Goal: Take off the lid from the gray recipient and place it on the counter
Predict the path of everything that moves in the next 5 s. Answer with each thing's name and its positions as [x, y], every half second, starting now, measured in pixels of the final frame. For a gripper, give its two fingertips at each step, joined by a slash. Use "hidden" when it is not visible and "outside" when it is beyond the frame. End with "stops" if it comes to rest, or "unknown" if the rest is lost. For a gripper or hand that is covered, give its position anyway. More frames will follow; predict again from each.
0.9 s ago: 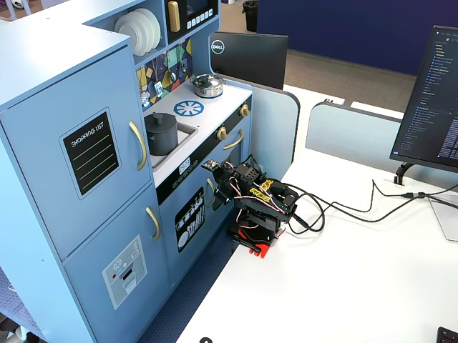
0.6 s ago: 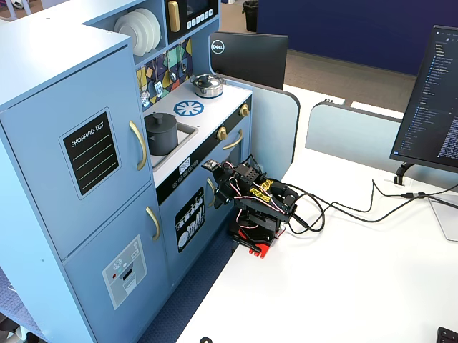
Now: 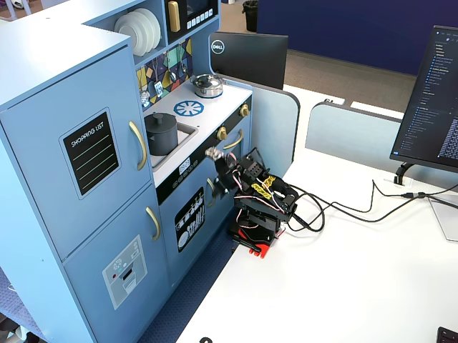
gray pot lid: [160, 121] [160, 121] [160, 121] [160, 121] [160, 121] [160, 121] [158, 116] [189, 96] [200, 102] [200, 109] [200, 115]
black robot gripper: [213, 198]/[213, 194] [182, 126]/[188, 123] [166, 126]/[178, 118] [155, 128]/[168, 119] [148, 126]/[160, 117] [152, 122]/[157, 118] [151, 116]/[157, 111] [185, 94]/[190, 91] [196, 100]/[201, 97] [195, 107]/[200, 104] [195, 114]/[200, 110]

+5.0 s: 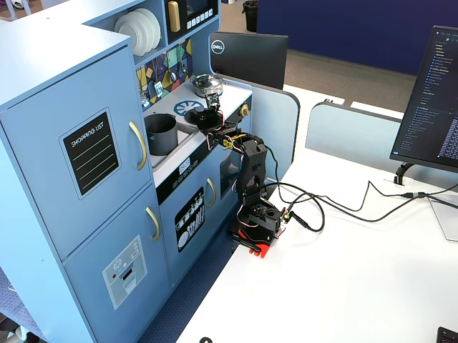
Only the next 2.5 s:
black robot gripper: [195, 114]/[200, 110] [196, 121]/[203, 117] [197, 127]/[207, 124] [205, 194]/[207, 189] [210, 203]/[210, 199] [214, 211]/[213, 207]

